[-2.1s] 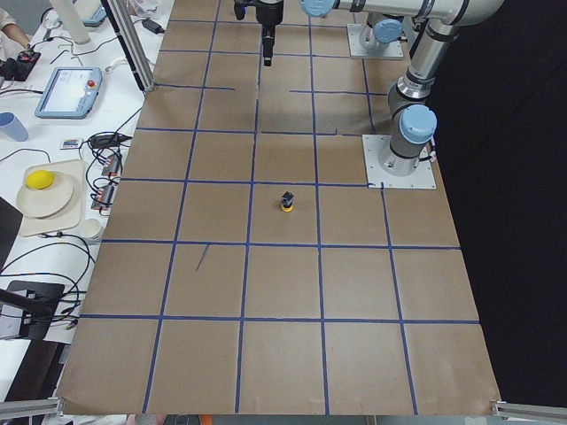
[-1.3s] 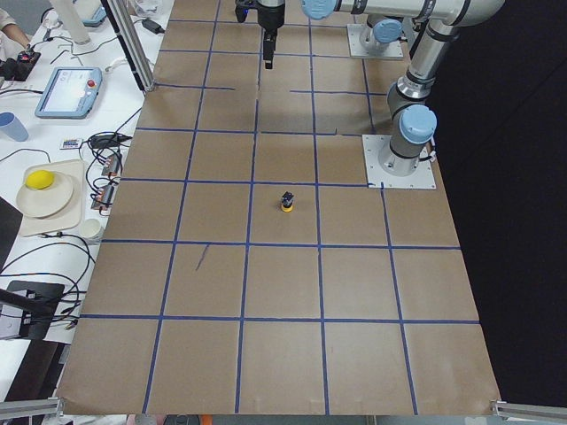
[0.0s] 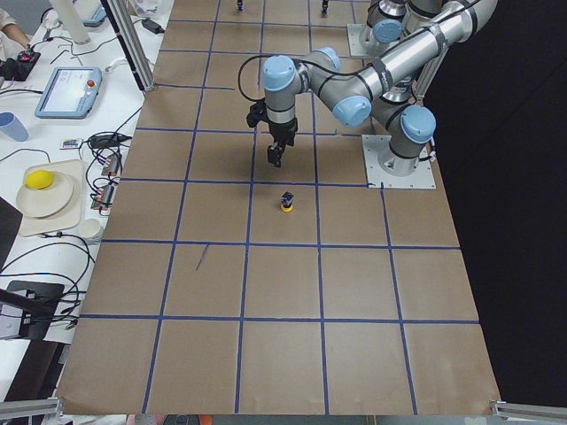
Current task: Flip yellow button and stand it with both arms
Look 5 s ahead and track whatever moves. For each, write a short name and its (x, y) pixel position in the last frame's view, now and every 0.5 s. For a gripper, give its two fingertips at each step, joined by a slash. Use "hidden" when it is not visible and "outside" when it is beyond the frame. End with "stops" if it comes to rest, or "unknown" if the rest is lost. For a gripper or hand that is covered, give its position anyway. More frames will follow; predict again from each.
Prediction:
yellow and black push button: (287, 202) (287, 202) (287, 202) (287, 202) (287, 202) (286, 202) (285, 201) (285, 171) (285, 130) (283, 68) hidden
robot's left gripper: (279, 167)/(291, 147) (279, 193)/(291, 173) (278, 204)/(291, 185) (280, 207)/(293, 189) (284, 208)/(296, 191) (286, 207)/(294, 195) (285, 205)/(289, 197) (282, 183)/(287, 175) (286, 134)/(290, 124) (281, 70)/(283, 59) (281, 19)/(282, 6)

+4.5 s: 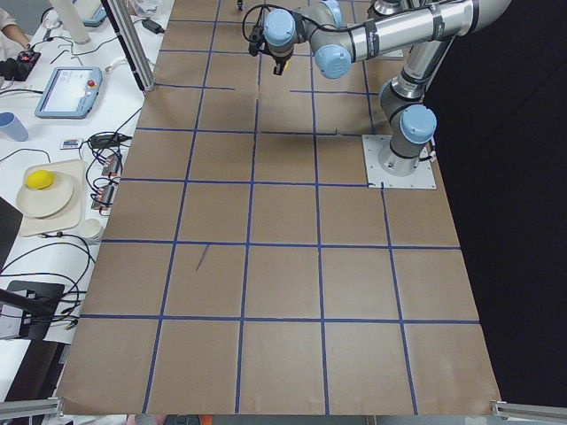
robot's left gripper: (281, 69)/(283, 58) (281, 18)/(282, 5) outside outside outside outside outside stops

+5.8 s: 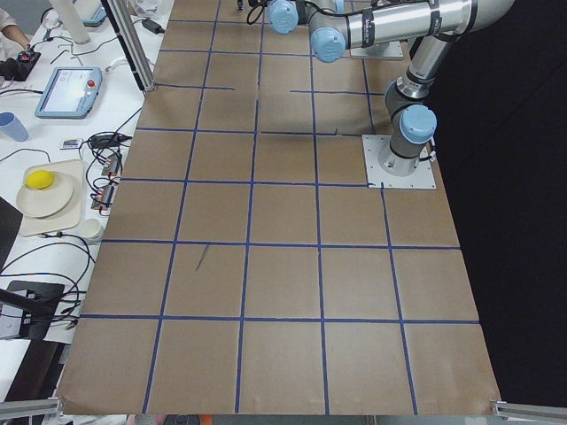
robot's left gripper: outside outside (278, 35)/(274, 6) (282, 65)/(277, 40) (279, 68)/(277, 48) (269, 63)/(271, 46) (263, 68)/(265, 50) (262, 72)/(263, 54) stops
robot's right gripper: outside outside outside outside outside outside outside (272, 1)/outside stops

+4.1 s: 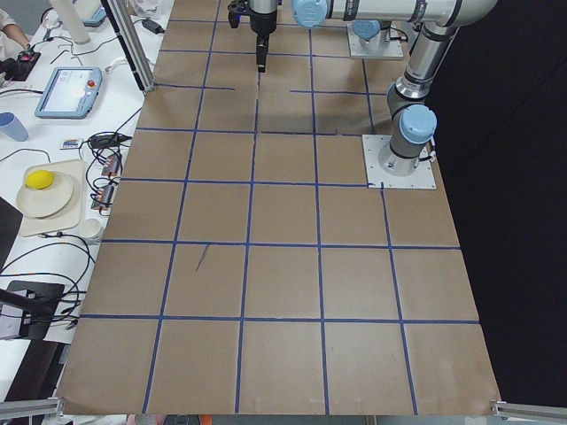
robot's right gripper: outside (272, 1)/outside (273, 2)/outside (274, 3)/(281, 0) (275, 3)/outside outside outside outside outside outside outside

